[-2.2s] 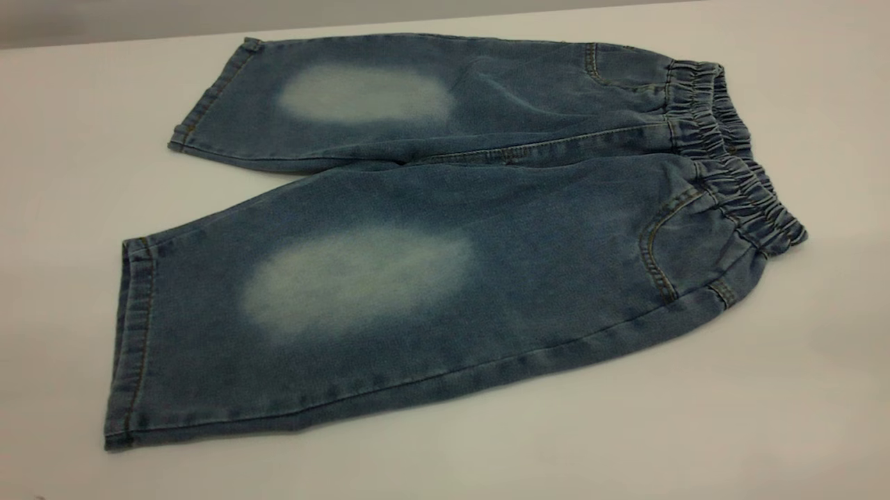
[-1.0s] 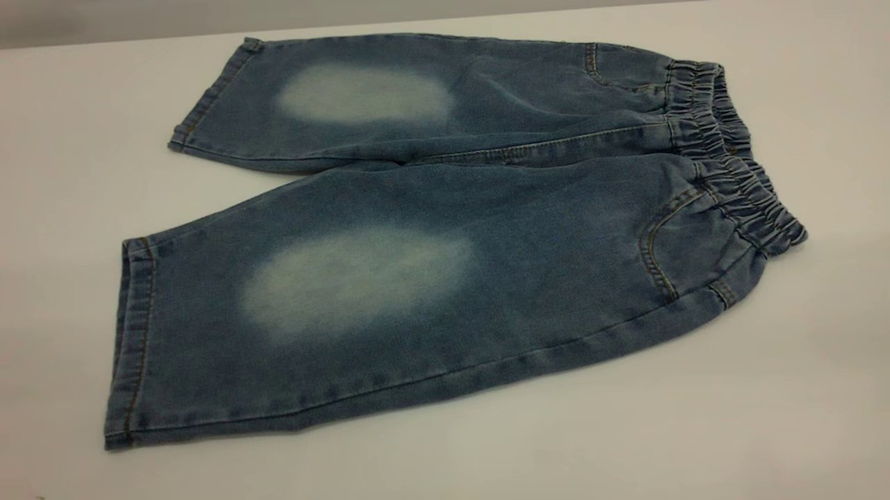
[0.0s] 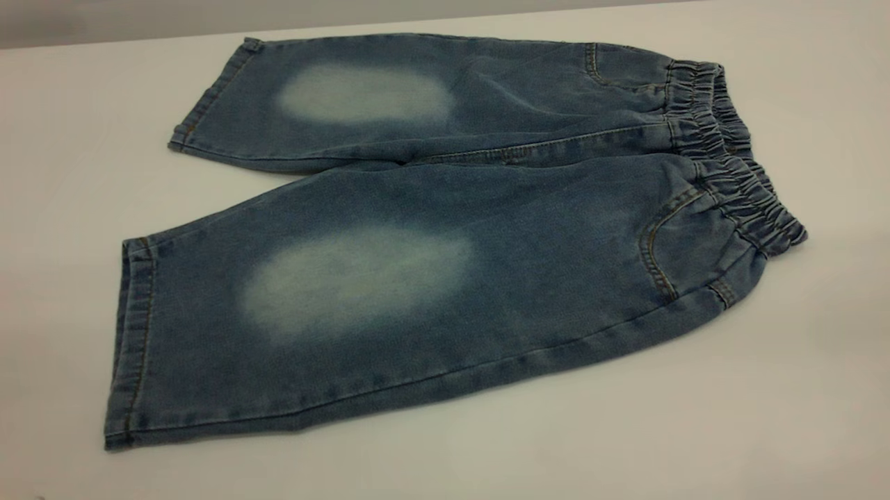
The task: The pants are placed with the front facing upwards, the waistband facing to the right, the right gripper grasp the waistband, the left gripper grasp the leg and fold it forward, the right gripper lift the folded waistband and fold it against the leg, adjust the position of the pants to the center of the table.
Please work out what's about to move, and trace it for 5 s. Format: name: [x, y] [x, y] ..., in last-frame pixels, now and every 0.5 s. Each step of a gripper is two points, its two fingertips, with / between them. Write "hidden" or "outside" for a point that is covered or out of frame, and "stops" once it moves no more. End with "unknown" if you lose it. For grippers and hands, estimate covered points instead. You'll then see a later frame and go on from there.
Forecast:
robot's left gripper: outside outside outside outside/[6, 128] [111, 162]/[140, 189] [191, 219]/[215, 254] [186, 177]/[215, 210] [204, 198]/[234, 228] [230, 188]/[260, 214] stops
robot's right gripper: outside outside outside outside [843, 191]/outside [813, 214]/outside [778, 196]/[847, 205] [801, 168]/[865, 188] [821, 190]/[872, 225] [798, 230]/[846, 266] [782, 229]/[825, 266]

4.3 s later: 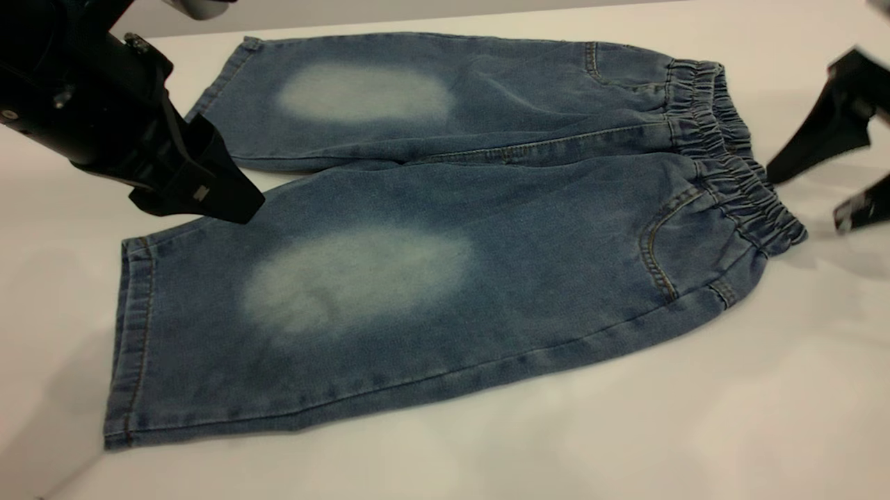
robot's left gripper: [230, 188]/[260, 215] [230, 189]/[260, 216] [232, 193]/[261, 220] [232, 194]/[261, 221] [233, 197]/[261, 224] [234, 199]/[262, 226] [222, 271]/[241, 299] [118, 404]/[130, 447] [118, 408]/[127, 452] [113, 431]/[124, 474] [114, 432]/[124, 475]
robot's right gripper: [809, 201]/[858, 238] [780, 229]/[824, 267] [775, 217]/[816, 255] [762, 205]/[799, 245] [760, 217]/[795, 255] [760, 223]/[779, 246] [764, 222]/[767, 225] [759, 211]/[761, 214] stops

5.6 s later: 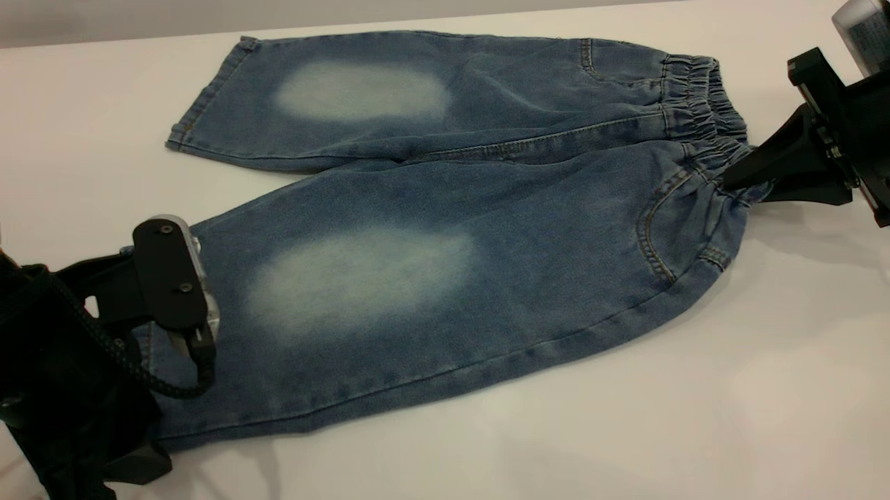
blue denim pants: [437, 224] [437, 224] [437, 224] [436, 222] [437, 219] [453, 210] [480, 225] [473, 192] [434, 145] [484, 139] [505, 145]
robot's left gripper: [141, 439]/[148, 486] [144, 415]/[154, 460] [140, 440]/[147, 485] [142, 453]/[144, 463] [155, 389]/[158, 398] [159, 279]/[163, 288] [139, 179]/[144, 189] outside outside outside outside
robot's right gripper: [755, 202]/[758, 207] [752, 199]/[755, 204] [750, 195]/[753, 200] [744, 185]/[747, 190] [744, 179]/[745, 183] [772, 170]/[774, 174] [780, 245]/[782, 249] [797, 281]/[799, 286] [792, 198]/[793, 203] [812, 183]/[814, 188] [824, 200]/[826, 205]

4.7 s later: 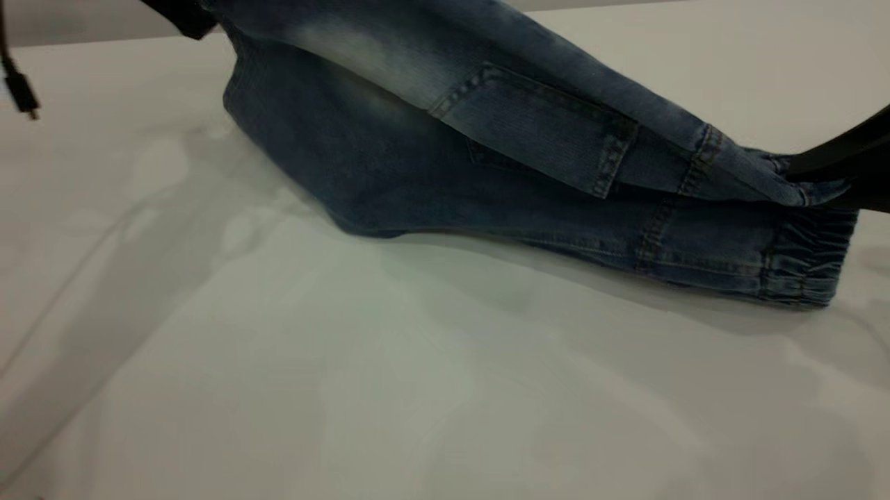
blue denim pants: [498, 142] [510, 147] [528, 153] [535, 152] [538, 154] [539, 160] [539, 166] stops
robot's left gripper: outside outside outside/[315, 2] outside outside outside outside [341, 28]/[359, 52] [370, 34]/[389, 58] [372, 36]/[390, 59] [374, 44]/[392, 68]
robot's right gripper: [818, 192]/[820, 197] [831, 209]/[834, 213] [848, 208]/[851, 213] [850, 203]/[853, 208] [853, 185]/[857, 190] [844, 161]/[860, 187] [830, 137]/[857, 182] [822, 178]/[851, 229] [805, 230]/[835, 284] [783, 252]/[811, 307] [781, 211]/[825, 286]

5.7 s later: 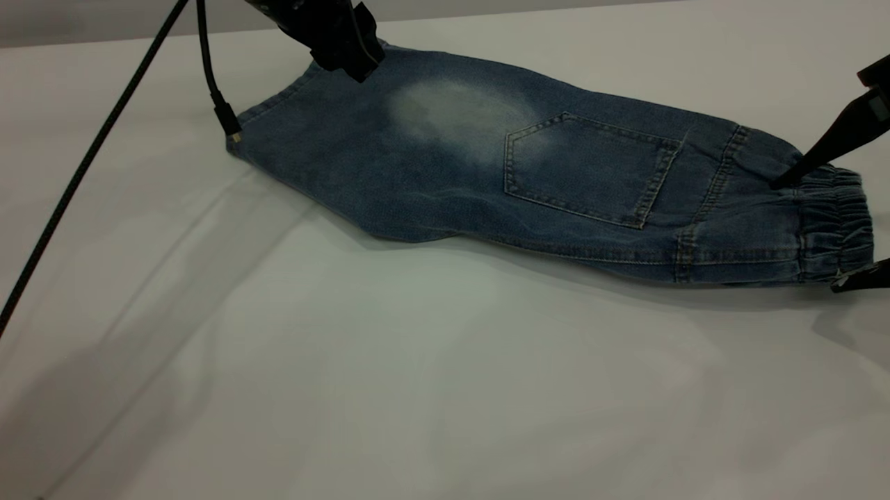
blue denim pants: [540, 169] [540, 169] [540, 169] [540, 169] [542, 168] [576, 167] [612, 153] [615, 151] [616, 150] [613, 149] [601, 142]
robot's left gripper: [374, 45]/[392, 69] [375, 49]/[393, 72] [392, 69]/[409, 91] [482, 116]/[499, 139] [501, 178]/[517, 201] [546, 216]/[562, 241] [586, 239]/[602, 266] [606, 226]/[623, 254] [606, 171]/[626, 199] [528, 122]/[546, 146] [484, 166]/[498, 191]
robot's right gripper: [805, 216]/[850, 292] [798, 220]/[838, 291] [811, 230]/[845, 290] [824, 247]/[831, 260] [825, 237]/[831, 247] [831, 110]/[836, 120] outside outside outside outside outside

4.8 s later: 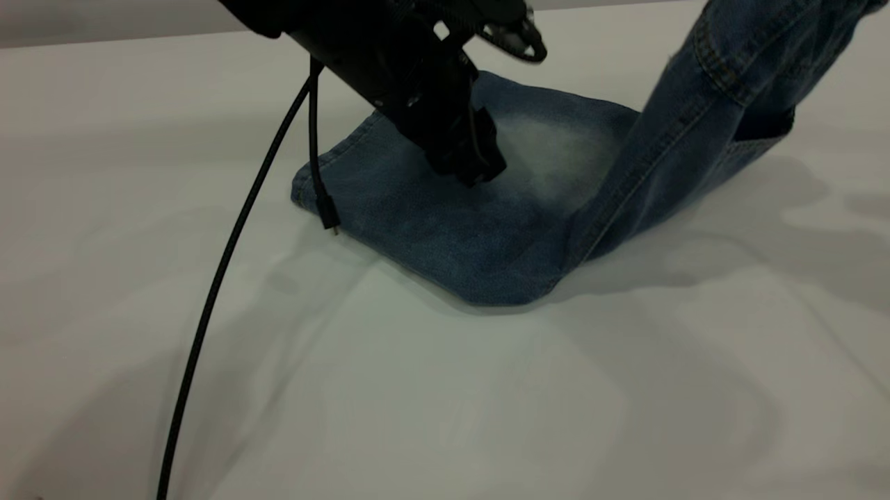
blue denim pants: [610, 149] [583, 135] [556, 139] [553, 140] [549, 142] [536, 142] [501, 156] [473, 168] [446, 181] [427, 192] [421, 199]
robot's left gripper: [495, 155]/[510, 179] [484, 170]/[497, 193] [505, 181]/[518, 204] [503, 155]/[518, 178] [434, 49]/[453, 69] outside outside outside outside outside outside
robot's right gripper: outside outside outside outside outside outside outside [382, 15]/[389, 21] [364, 78]/[371, 83] [327, 44]/[355, 64] outside/[324, 25]

